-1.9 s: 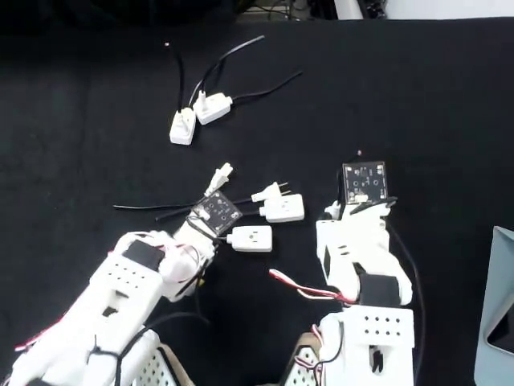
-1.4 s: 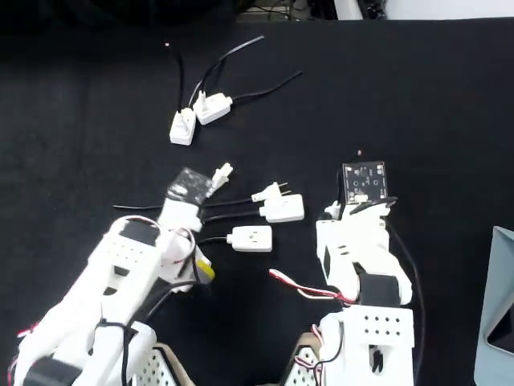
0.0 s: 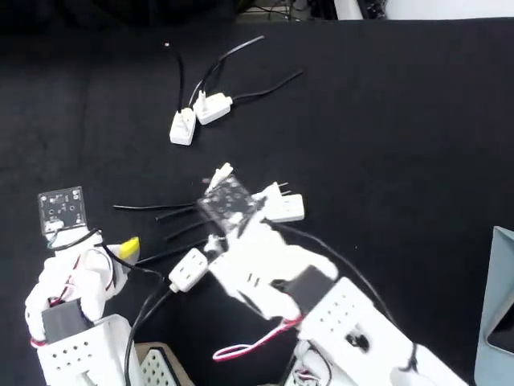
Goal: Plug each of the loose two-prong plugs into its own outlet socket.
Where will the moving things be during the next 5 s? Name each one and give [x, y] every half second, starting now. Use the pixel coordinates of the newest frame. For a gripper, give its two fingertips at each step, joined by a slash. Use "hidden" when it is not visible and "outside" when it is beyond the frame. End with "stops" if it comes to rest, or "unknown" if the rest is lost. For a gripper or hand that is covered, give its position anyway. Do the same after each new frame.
white outlet socket with black cord: [189, 270] [187, 271] [187, 271] [184, 269] [181, 267] [177, 265] [172, 257] [161, 251] [160, 250] [152, 251] hidden
white two-prong plug with black cord: [214, 245] [192, 244] [194, 248] [191, 247] [189, 246] [187, 244] [162, 238] [141, 236] [140, 236] hidden hidden
left gripper: [137, 238]/[95, 240] [133, 237]/[91, 242] [133, 237]/[91, 242] [133, 238]/[91, 242] [133, 238]/[91, 243] [133, 239]/[91, 243] [133, 239]/[91, 243] [133, 238]/[92, 242] [156, 240]/[114, 240] [164, 247]/[133, 244] [165, 228]/[140, 222]
right gripper: [210, 255]/[223, 242] [187, 252]/[202, 240] [189, 255]/[203, 243] [187, 255]/[203, 240] [186, 254]/[204, 238] [184, 254]/[204, 236] [228, 177]/[259, 165] [223, 204]/[252, 189] [256, 209]/[286, 198] stops

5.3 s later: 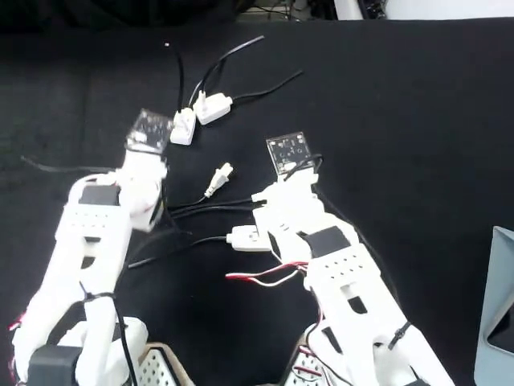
left gripper: [163, 207]/[140, 199] [171, 159]/[146, 152] [183, 117]/[156, 111] [183, 145]/[144, 135] [160, 186]/[120, 181] [140, 224]/[99, 225] [143, 237]/[104, 238] stops
right gripper: [258, 211]/[288, 201] [258, 211]/[288, 201] [258, 211]/[288, 201] [258, 213]/[288, 202] [259, 212]/[284, 195] [261, 210]/[280, 187] [266, 207]/[279, 184] [266, 201]/[274, 184] [264, 199]/[274, 184] [263, 198]/[273, 184] [264, 202]/[276, 188]

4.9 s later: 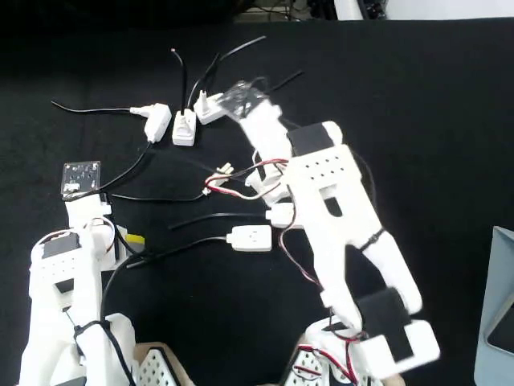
white two-prong plug with black cord: [267, 190] [280, 215] [293, 239] [296, 247] [297, 249] [298, 253] [299, 258] [301, 263] [301, 265] [308, 264] [309, 267]
right gripper: [262, 197]/[273, 183] [274, 221]/[286, 208] [287, 245]/[299, 232] [290, 252]/[302, 239] [290, 255]/[303, 241] [290, 258]/[304, 244] [288, 258]/[305, 243] [286, 259]/[309, 241] [289, 271]/[312, 252] [300, 266]/[320, 247] [302, 268]/[321, 249]

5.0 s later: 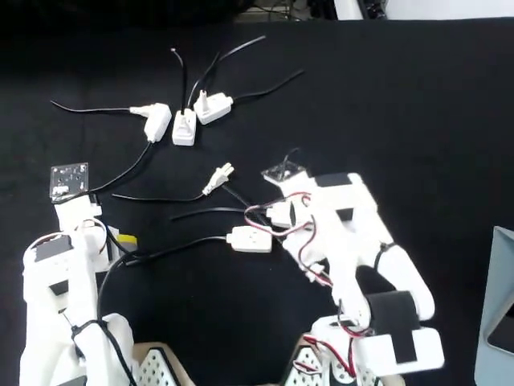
white two-prong plug with black cord: [309, 267] hidden hidden [306, 272] hidden hidden [292, 256] [291, 251] [291, 251] hidden [290, 251]
right gripper: [302, 268]/[321, 249] [299, 283]/[321, 263] [297, 287]/[319, 268] [299, 284]/[319, 266] [299, 295]/[319, 277] [296, 289]/[313, 272] [289, 270]/[303, 256] [285, 260]/[299, 246] [281, 261]/[295, 247] [276, 265]/[290, 251] [282, 265]/[296, 251]

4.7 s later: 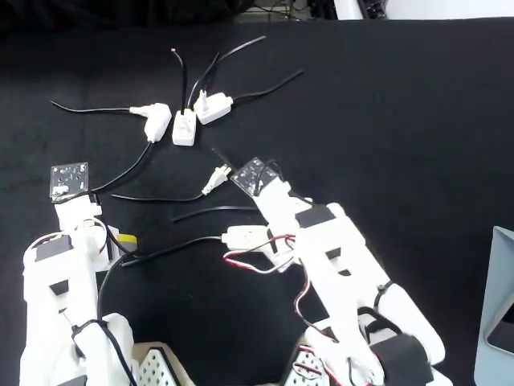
white two-prong plug with black cord: hidden [290, 251] [294, 249] [297, 247] [292, 244] [257, 235] [222, 225] [217, 229] [226, 228] [270, 213] [305, 202]
left gripper: [137, 240]/[98, 243] [137, 240]/[98, 243] [137, 240]/[98, 243] [137, 240]/[98, 243] [140, 234]/[101, 237] [158, 208]/[114, 210] [176, 181]/[128, 182] [207, 203]/[155, 192] [210, 216]/[155, 202] [204, 235]/[158, 222] [233, 258]/[199, 235]
right gripper: [277, 266]/[292, 253] [285, 264]/[300, 250] [289, 261]/[304, 248] [292, 258]/[306, 245] [288, 253]/[301, 240] [252, 245]/[266, 232] [217, 236]/[231, 224] [209, 238]/[224, 224] [218, 235]/[232, 222] [262, 219]/[279, 210] [296, 204]/[314, 200]

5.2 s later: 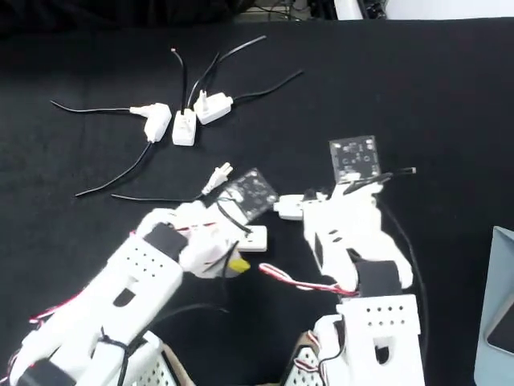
white two-prong plug with black cord: [316, 199] [330, 196] [330, 196] [330, 196] [308, 197] [279, 201] [226, 217] [196, 226] [192, 228] stops
white outlet socket with black cord: [246, 239] [246, 239] hidden hidden hidden [193, 237] stops
left gripper: [248, 268]/[218, 240] [263, 264]/[239, 232] [245, 246]/[230, 226] [226, 257]/[204, 240] [197, 236]/[174, 223] [165, 223]/[140, 216] [143, 243]/[116, 242] [146, 253]/[120, 250] stops
right gripper: [308, 199]/[326, 196] [320, 195]/[339, 194] [320, 195]/[339, 194] [320, 195]/[339, 194] [298, 197]/[317, 194] [269, 203]/[287, 197] [219, 223]/[234, 212] [192, 232]/[205, 219] [187, 234]/[201, 221] stops

